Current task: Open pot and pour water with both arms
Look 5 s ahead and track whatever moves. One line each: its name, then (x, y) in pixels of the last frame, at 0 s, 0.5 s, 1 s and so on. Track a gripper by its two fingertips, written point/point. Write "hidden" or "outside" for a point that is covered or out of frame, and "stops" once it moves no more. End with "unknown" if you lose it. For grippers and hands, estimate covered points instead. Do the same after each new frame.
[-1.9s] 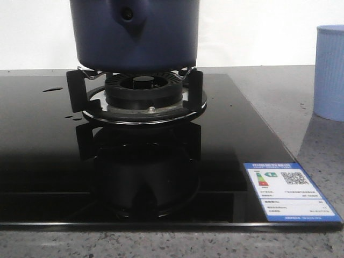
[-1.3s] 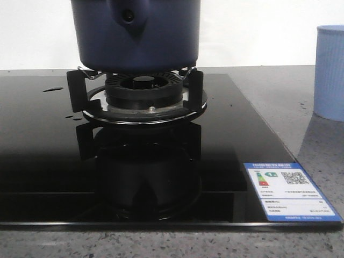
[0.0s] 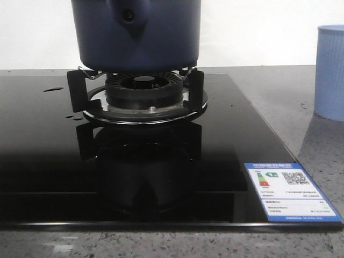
light blue ribbed cup: (332, 74) (332, 74) (333, 73) (334, 72) (331, 41) hidden hidden hidden hidden hidden hidden
right gripper: outside (342, 34)/(336, 38) (325, 53)/(327, 51) (324, 59)/(326, 56) (318, 30)/(321, 30) outside outside outside outside outside outside

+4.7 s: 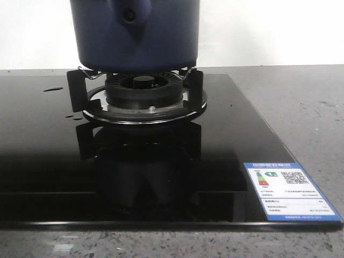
light blue ribbed cup: hidden hidden hidden hidden hidden (338, 55) (332, 72) stops
right gripper: outside outside outside outside outside outside (326, 51)/(327, 49) (328, 33)/(329, 35) outside outside outside

